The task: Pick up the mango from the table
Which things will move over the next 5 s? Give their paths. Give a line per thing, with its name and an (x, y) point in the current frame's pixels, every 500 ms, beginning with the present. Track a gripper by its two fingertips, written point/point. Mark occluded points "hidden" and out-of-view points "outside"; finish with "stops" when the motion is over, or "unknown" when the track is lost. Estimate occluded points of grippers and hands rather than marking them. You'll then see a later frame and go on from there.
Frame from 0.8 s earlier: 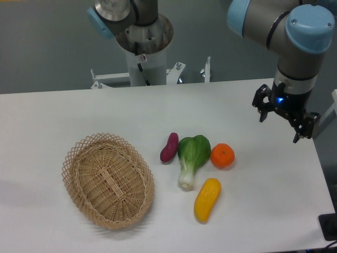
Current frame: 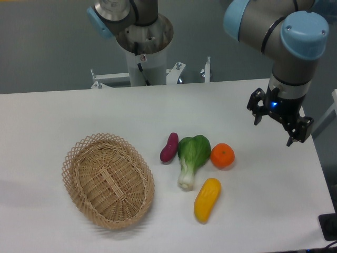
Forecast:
yellow mango: (207, 200) (207, 200) (207, 200) (207, 200) (207, 200) (207, 200) (207, 200) (207, 201) (211, 203) (222, 203) (218, 193)
gripper: (287, 143)/(258, 124) (279, 152)/(249, 134) (261, 168)/(230, 153) (244, 192)/(215, 179) (230, 198)/(202, 188) (225, 200)/(197, 190) (220, 201)/(193, 190) (220, 199)/(199, 192) (218, 199)/(205, 194) (234, 199)/(219, 195) (231, 189)/(213, 185)

